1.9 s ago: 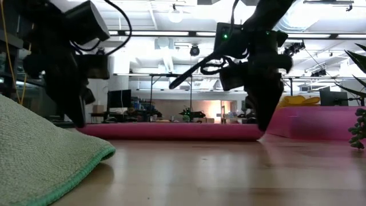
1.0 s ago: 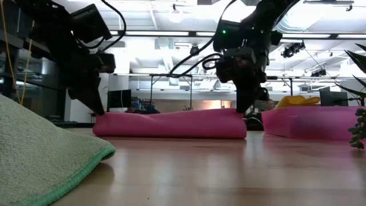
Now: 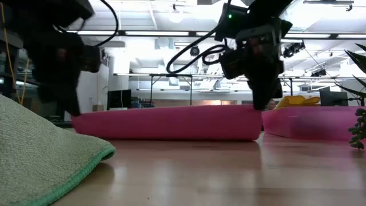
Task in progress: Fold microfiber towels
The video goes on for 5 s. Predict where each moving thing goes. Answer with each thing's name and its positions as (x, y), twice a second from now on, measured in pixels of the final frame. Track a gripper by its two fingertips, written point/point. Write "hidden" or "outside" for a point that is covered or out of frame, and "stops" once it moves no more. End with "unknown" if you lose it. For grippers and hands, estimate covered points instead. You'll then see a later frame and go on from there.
pink microfiber towel: (169, 124) (170, 125) (170, 126) (163, 117) (176, 127) (177, 128) (177, 133) stops
robot's left gripper: (77, 116)/(77, 116) (80, 115)/(80, 115) (88, 117)/(88, 117) (41, 89)/(41, 89) (89, 101)/(89, 101) (87, 116)/(87, 116) (94, 117)/(94, 117) (91, 120)/(93, 118) (89, 104)/(94, 98) (100, 81)/(103, 63) (89, 99)/(91, 84)
robot's right gripper: (260, 110)/(260, 110) (253, 113)/(253, 113) (252, 116)/(252, 116) (289, 96)/(289, 96) (269, 110)/(269, 110) (266, 115)/(266, 115) (264, 116)/(264, 116) (259, 116)/(265, 118) (251, 102)/(259, 107) (268, 107)/(275, 114) (259, 116)/(272, 124)

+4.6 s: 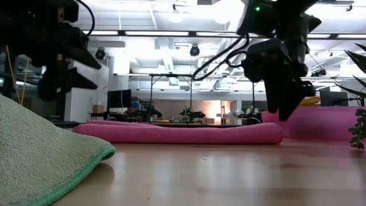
yellow microfiber towel: (297, 109) (297, 109) (299, 102) (298, 102) (294, 110) (294, 110) (294, 110) (291, 110) (289, 111) stops
robot's left gripper: (96, 87)/(99, 69) (88, 102)/(90, 88) (81, 119)/(83, 107) (81, 122)/(84, 109) (76, 124)/(79, 110) (73, 124)/(74, 110) (74, 123)/(75, 108) (75, 122)/(76, 107) (76, 122)/(77, 107) (79, 121)/(80, 107) (79, 121)/(80, 107)
robot's right gripper: (273, 113)/(282, 120) (261, 123)/(275, 130) (255, 129)/(271, 136) (257, 130)/(273, 137) (251, 119)/(267, 127) (253, 108)/(271, 120) (270, 123)/(288, 134) (280, 132)/(297, 141) (274, 118)/(288, 127) (265, 118)/(282, 130) (259, 130)/(277, 142)

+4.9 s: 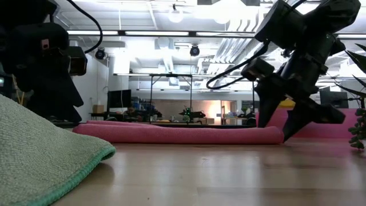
pink microfiber towel: (177, 134) (177, 134) (182, 134) (229, 132) (238, 130) (236, 129) (234, 128) (228, 125) (217, 123) (201, 122) (194, 121)
robot's left gripper: (79, 121)/(80, 107) (80, 121)/(82, 107) (80, 121)/(81, 108) (99, 111)/(101, 98) (130, 98)/(128, 92) (135, 139)/(135, 139) (147, 136)/(147, 136) (149, 135)/(149, 135) stops
robot's right gripper: (260, 130)/(277, 142) (251, 130)/(269, 142) (262, 141)/(272, 147) (307, 124)/(307, 124) (299, 105)/(299, 106) (296, 106)/(296, 106) (294, 102)/(294, 102) (275, 89)/(275, 89) (243, 89)/(243, 89) (203, 84)/(203, 84) (185, 91)/(185, 91)

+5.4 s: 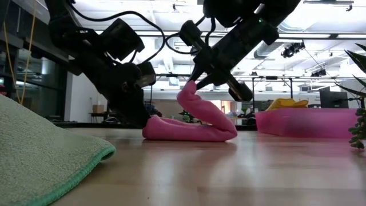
pink microfiber towel: (192, 121) (189, 122) (188, 125) (188, 126) (188, 126) (188, 126) (188, 126) (187, 129) (180, 128) stops
robot's left gripper: (155, 131)/(155, 131) (156, 131)/(156, 131) (156, 131)/(156, 131) (156, 131)/(156, 131) (150, 118)/(150, 118) (160, 81)/(160, 81) (172, 107)/(172, 107) (166, 126)/(166, 126) (166, 125)/(166, 125) (155, 105)/(155, 105) (147, 128)/(147, 128)
robot's right gripper: (184, 94)/(184, 94) (178, 100)/(178, 100) (176, 98)/(179, 101) (165, 72)/(174, 88) (217, 88)/(228, 99) (228, 98)/(238, 107) (209, 91)/(216, 101) (211, 123)/(220, 129) (213, 120)/(224, 128) (191, 107)/(202, 118) (181, 122)/(193, 134)

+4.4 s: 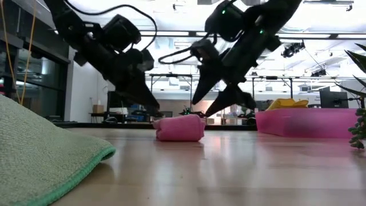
pink microfiber towel: (180, 128) (178, 128) (176, 129) (174, 129) (217, 108) (260, 88) (304, 68) (305, 70) (315, 72) (318, 79) (318, 88)
robot's left gripper: (158, 108)/(158, 108) (148, 121)/(148, 121) (156, 141)/(156, 141) (159, 140)/(159, 140) (132, 122)/(132, 122) (132, 67)/(132, 67) (135, 68)/(135, 68) stops
robot's right gripper: (196, 104)/(207, 116) (184, 123)/(195, 135) (180, 120)/(192, 133) (173, 125)/(184, 137) (177, 103)/(177, 103) (238, 62)/(238, 62) (298, 55)/(298, 55) (300, 58)/(300, 58) (315, 60)/(315, 60) (307, 65)/(307, 65) (307, 71)/(307, 71)

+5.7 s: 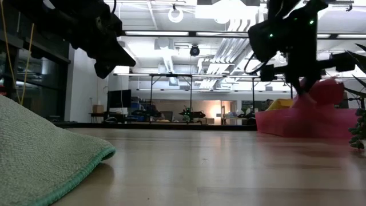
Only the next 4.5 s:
pink microfiber towel: (318, 101) (315, 104) (317, 106) (321, 109) (320, 113) (319, 116) stops
robot's right gripper: (303, 96)/(303, 96) (295, 101)/(295, 101) (303, 103)/(306, 103) (315, 99)/(328, 97) (310, 77)/(323, 77) (315, 84)/(315, 84) (307, 117)/(307, 117) (301, 105)/(301, 105) (306, 98)/(306, 98) (305, 111)/(305, 111)

